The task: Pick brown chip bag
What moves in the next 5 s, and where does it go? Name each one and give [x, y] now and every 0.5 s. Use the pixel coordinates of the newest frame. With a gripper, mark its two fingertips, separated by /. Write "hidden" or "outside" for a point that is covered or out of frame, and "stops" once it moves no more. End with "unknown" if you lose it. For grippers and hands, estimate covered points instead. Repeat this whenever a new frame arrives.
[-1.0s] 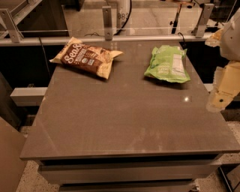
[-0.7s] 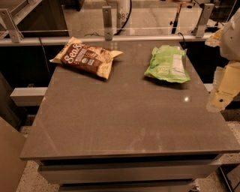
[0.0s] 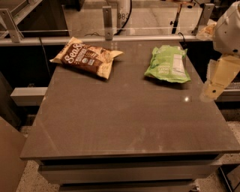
robot gripper: [205, 100]/[197, 36] [185, 84]/[177, 30] [171, 78]/[163, 26] [159, 76]/[154, 24] [146, 74]/[140, 25] [134, 73]/[126, 30] [126, 72]/[119, 32] [121, 71]/[115, 33] [113, 73]/[107, 36] [109, 74]/[104, 38] [106, 74]/[102, 40]

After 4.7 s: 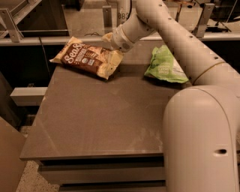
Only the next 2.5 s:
brown chip bag: [87, 58] [85, 57] [83, 56] [80, 54] [78, 52] [79, 48]
robot gripper: [108, 74]/[103, 38] [105, 73]/[101, 41] [102, 73]/[98, 43] [98, 68]/[95, 47] [92, 58]/[91, 51] [92, 45]/[91, 40]

